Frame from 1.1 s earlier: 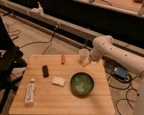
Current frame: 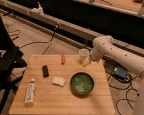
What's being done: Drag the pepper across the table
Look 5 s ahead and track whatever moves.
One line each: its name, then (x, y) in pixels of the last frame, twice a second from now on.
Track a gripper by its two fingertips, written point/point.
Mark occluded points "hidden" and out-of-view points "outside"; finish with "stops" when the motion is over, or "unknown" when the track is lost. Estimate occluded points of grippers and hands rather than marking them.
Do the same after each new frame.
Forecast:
robot's right gripper: (85, 67)/(97, 63) (85, 67)/(97, 63) (85, 67)/(97, 63) (72, 64)/(84, 60) (64, 64)/(76, 60) (65, 63)/(78, 60) (57, 61)/(69, 60) (55, 59)/(66, 58) (54, 58)/(66, 57) (56, 59)/(68, 58) (58, 60)/(66, 60)

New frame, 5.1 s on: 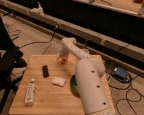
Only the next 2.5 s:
red pepper: (63, 59) (63, 59) (63, 60) (68, 60) (73, 60) (79, 60)
translucent plastic cup: (84, 55) (84, 55) (84, 55) (85, 56) (87, 56) (88, 56)
robot's right gripper: (59, 61)/(66, 60) (62, 62)/(63, 62) (65, 61)/(65, 61) (70, 61)/(71, 61) (76, 62)/(77, 62) (80, 62)/(81, 62)

